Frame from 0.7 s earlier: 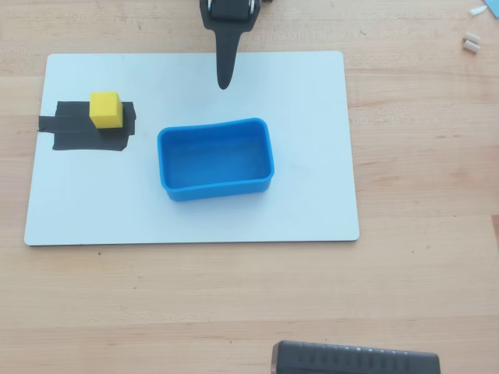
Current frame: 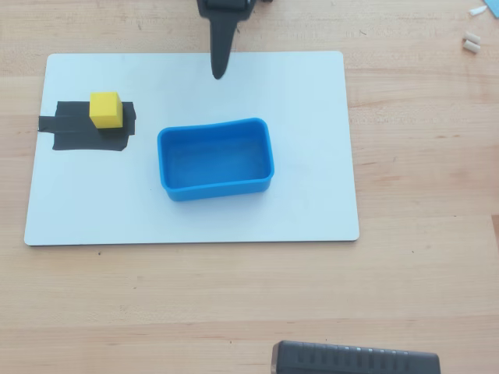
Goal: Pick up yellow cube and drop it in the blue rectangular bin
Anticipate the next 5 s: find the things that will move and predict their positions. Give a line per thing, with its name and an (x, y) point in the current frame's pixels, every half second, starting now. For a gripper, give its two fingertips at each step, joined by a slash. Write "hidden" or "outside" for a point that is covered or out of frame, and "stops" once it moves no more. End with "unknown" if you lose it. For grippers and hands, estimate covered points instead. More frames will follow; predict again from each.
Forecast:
yellow cube: (106, 110) (106, 110) (106, 110) (106, 110) (106, 110) (109, 99) (144, 81) (191, 88) (199, 129) (189, 170) (189, 170)
gripper: (217, 79)/(217, 79) (160, 60)/(160, 60) (116, 76)/(116, 76) (111, 80)/(108, 118) (111, 91)/(108, 130) (112, 94)/(108, 115) (138, 78)/(132, 99) (207, 81)/(207, 101) (198, 119)/(197, 137) (201, 127)/(200, 152) (214, 81)/(214, 81)

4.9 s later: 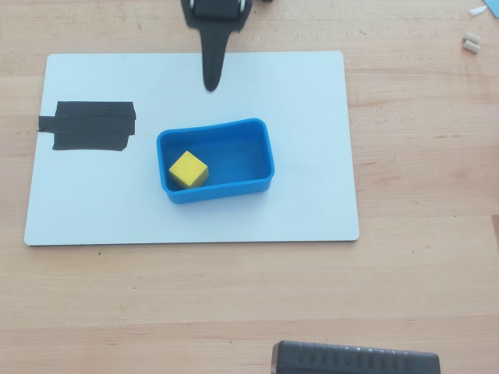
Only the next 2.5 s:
gripper: (210, 88)/(210, 90) (230, 76)/(230, 76) (224, 84)/(224, 84) stops

